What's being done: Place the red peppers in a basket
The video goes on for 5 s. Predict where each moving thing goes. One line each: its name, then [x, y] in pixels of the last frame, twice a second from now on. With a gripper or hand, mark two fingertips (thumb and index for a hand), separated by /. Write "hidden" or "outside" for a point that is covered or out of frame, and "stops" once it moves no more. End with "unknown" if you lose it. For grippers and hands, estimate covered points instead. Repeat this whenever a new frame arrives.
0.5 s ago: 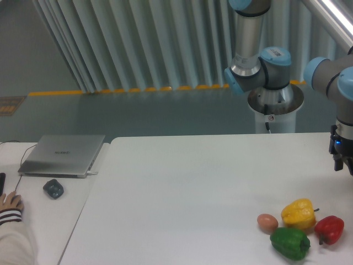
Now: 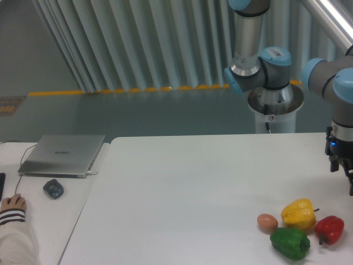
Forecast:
red bell pepper: [329, 230] [329, 230] [329, 230] [329, 230] [329, 230] [329, 230] [329, 230] [339, 234] [342, 235] [342, 235] [340, 230]
human hand: [6, 199]/[16, 194] outside outside outside outside [1, 250]/[5, 249] [2, 256]/[7, 253] outside outside outside outside
gripper: outside/[336, 171] [340, 200]/[320, 179] [325, 206]/[299, 187] [344, 215]/[313, 198] [351, 229]/[319, 211] [352, 233]/[321, 214] outside/[323, 217] outside/[325, 219] outside/[325, 219] outside/[327, 220] [352, 236]/[334, 225]

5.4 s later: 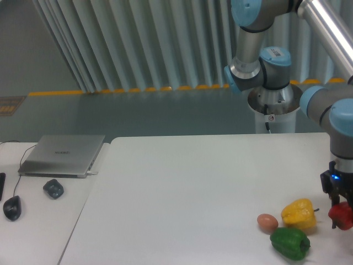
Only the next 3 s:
gripper: outside/[337, 209] outside outside outside outside outside [352, 198]/[334, 174]

